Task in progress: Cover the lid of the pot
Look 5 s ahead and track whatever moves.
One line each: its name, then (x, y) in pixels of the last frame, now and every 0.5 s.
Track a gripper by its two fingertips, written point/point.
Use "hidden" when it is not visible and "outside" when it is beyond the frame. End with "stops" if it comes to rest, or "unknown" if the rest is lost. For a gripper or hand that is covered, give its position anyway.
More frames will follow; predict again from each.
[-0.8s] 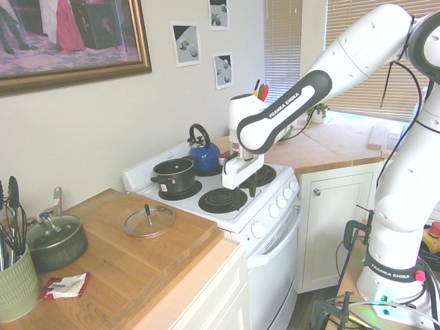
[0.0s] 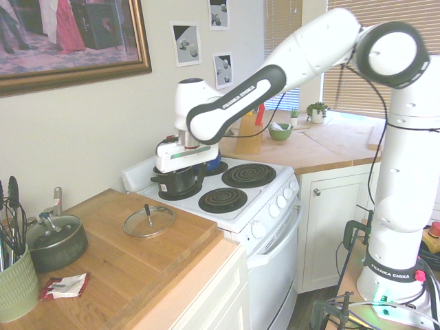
glass pot lid with black handle: (149, 221) (149, 221) (149, 221) (149, 221) (151, 220) (148, 220) (145, 211) (148, 177) (168, 162) (174, 161) (174, 165)
robot gripper: (173, 195)/(199, 188) (138, 205)/(168, 199) (130, 214)/(159, 207) (134, 221)/(159, 214) (139, 216)/(152, 214) (141, 215)/(149, 214) (142, 204)/(146, 204) (144, 170)/(148, 171) (164, 156)/(167, 157) (170, 156)/(174, 156) (170, 159)/(173, 159)

